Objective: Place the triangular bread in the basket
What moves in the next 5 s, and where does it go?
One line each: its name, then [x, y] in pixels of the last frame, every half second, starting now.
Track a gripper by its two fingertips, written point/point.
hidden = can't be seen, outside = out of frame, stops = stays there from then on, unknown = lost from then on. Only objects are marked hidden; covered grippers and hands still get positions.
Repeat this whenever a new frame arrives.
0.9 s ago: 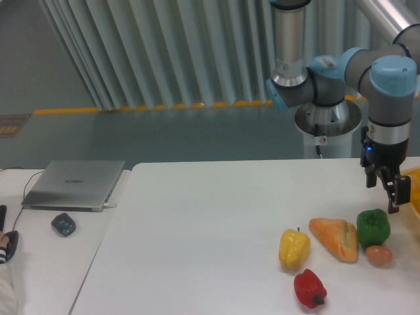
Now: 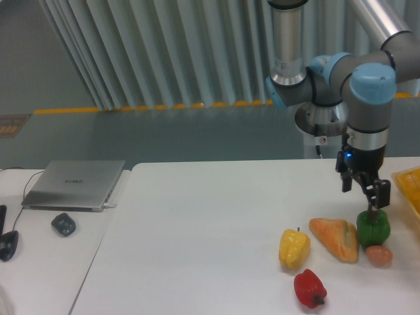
triangular bread: [336, 240] [336, 240] [336, 240] [336, 240] [336, 240] [336, 240] [336, 240] [334, 237] [331, 231] [334, 220] [364, 205]
green bell pepper: [373, 227] [373, 227] [373, 227] [373, 227] [373, 227] [373, 227] [376, 227] [383, 228] [391, 231] stops
gripper: [372, 214]/[348, 192] [361, 213]/[335, 192] [338, 223]/[312, 201] [336, 237]/[312, 214] [345, 242]/[321, 219] [348, 246]/[323, 223] [339, 242]/[329, 233] [338, 241]/[332, 235] [333, 233]/[327, 228] [328, 222]/[323, 218] [360, 207]/[355, 202]

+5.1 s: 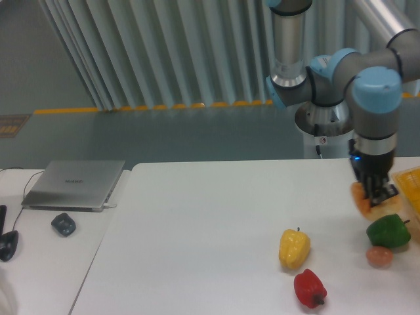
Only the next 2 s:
gripper: [373, 206]/[368, 200] outside outside outside outside

